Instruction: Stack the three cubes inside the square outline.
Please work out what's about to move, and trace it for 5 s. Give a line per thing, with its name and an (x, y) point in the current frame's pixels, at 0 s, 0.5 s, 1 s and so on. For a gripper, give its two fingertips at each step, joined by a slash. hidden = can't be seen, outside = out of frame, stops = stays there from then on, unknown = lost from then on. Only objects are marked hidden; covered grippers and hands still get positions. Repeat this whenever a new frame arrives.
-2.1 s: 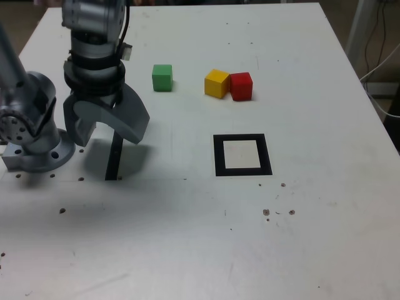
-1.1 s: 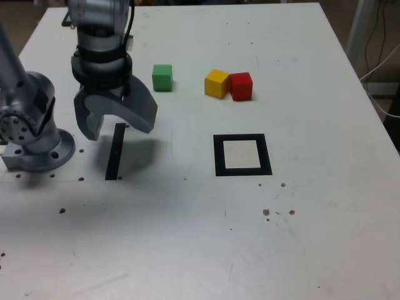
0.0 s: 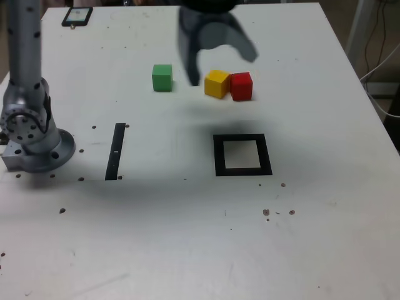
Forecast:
gripper: (249, 75)/(197, 77) (247, 33)/(206, 47) (259, 32)/(223, 51) (253, 64)/(232, 85) (250, 74)/(239, 96) (255, 76)/(248, 100) (247, 78)/(242, 101) (242, 87)/(238, 108) (247, 85)/(243, 105) (240, 86)/(239, 102) (239, 90)/(239, 99)

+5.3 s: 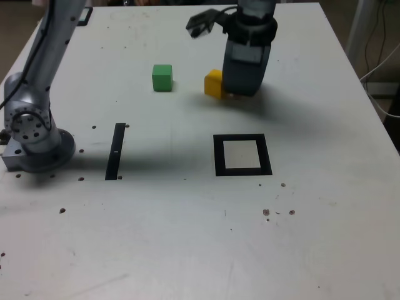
red cube: hidden hidden (220, 114) (224, 127) (230, 144) (235, 148) (241, 152) stops
gripper: (242, 81)/(240, 91) (220, 91)/(210, 95) (214, 114)/(202, 113) (230, 138)/(217, 137) (234, 154)/(222, 152) (243, 154)/(226, 153) (284, 162)/(229, 158) (271, 143)/(215, 141) (222, 104)/(169, 92) (226, 89)/(177, 74) (226, 94)/(182, 77)

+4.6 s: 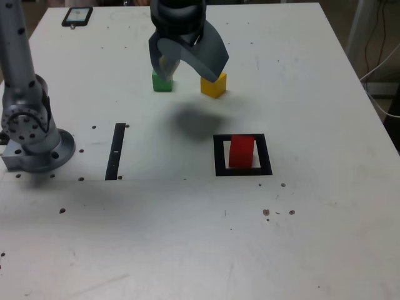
yellow cube: (213, 83) (213, 83) (213, 83) (214, 84) (216, 80) (219, 77) (221, 73) (218, 80) (222, 101) (232, 122) (238, 130)
gripper: (221, 90)/(174, 73) (232, 95)/(188, 78) (242, 95)/(202, 79) (237, 103)/(203, 89) (232, 97)/(209, 88) (224, 88)/(215, 85) (223, 85)/(215, 83) (218, 95)/(208, 94) (226, 117)/(215, 115) (234, 135)/(221, 132) (248, 146)/(230, 142)

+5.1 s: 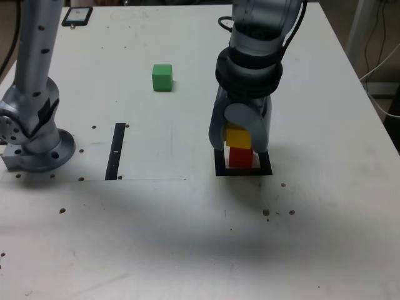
yellow cube: (239, 131) (243, 134) (245, 135) stops
green cube: (162, 78) (162, 78) (162, 78) (162, 78) (162, 78) (162, 78) (162, 78) (162, 78) (163, 79) (165, 82) (180, 73)
gripper: (247, 146)/(229, 142) (265, 153)/(233, 146) (284, 153)/(228, 141) (266, 122)/(209, 109) (209, 77)/(156, 66) (186, 69)/(138, 67) (184, 74)/(142, 74) (179, 82)/(148, 80) (161, 86)/(151, 85) (164, 92)/(158, 92) (181, 83)/(175, 83)

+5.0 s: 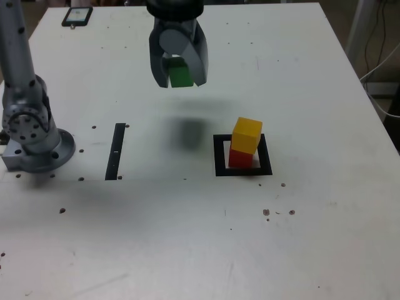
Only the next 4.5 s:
green cube: (181, 72) (211, 74) (232, 91) (242, 102) (246, 111) (246, 114) (246, 116) stops
gripper: (180, 83)/(174, 82) (210, 85)/(203, 84) (234, 104)/(226, 103) (242, 114)/(235, 112) (252, 123)/(236, 118) (274, 138)/(234, 125) (289, 141)/(231, 122) (280, 113)/(217, 99) (217, 100)/(157, 84) (157, 132)/(100, 116)

